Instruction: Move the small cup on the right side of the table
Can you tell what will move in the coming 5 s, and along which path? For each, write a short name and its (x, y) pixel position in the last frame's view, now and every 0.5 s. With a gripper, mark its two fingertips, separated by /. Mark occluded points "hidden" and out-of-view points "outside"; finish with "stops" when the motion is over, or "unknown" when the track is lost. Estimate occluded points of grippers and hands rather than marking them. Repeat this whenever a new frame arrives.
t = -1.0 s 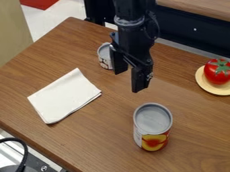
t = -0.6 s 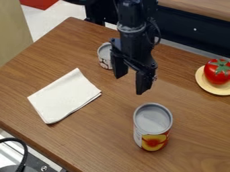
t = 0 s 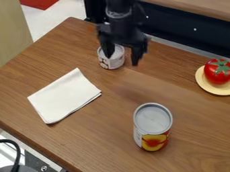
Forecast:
small white-labelled can: (111, 56) (111, 56) (111, 56) (111, 56) (111, 56) (112, 57) (113, 61) (116, 72) (117, 81) (121, 87) (124, 94)
black robot gripper: (109, 57)/(135, 65) (99, 46)/(125, 49) (96, 42)/(120, 42) (92, 37)/(116, 35) (92, 41)/(115, 37) (94, 46)/(116, 41) (96, 56)/(118, 50) (100, 71)/(120, 63) (101, 77)/(123, 70) (105, 80)/(128, 74) (108, 82)/(134, 78)

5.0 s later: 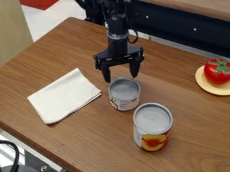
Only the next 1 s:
black robot gripper: (108, 82)/(134, 78) (98, 73)/(124, 72) (87, 65)/(115, 66)

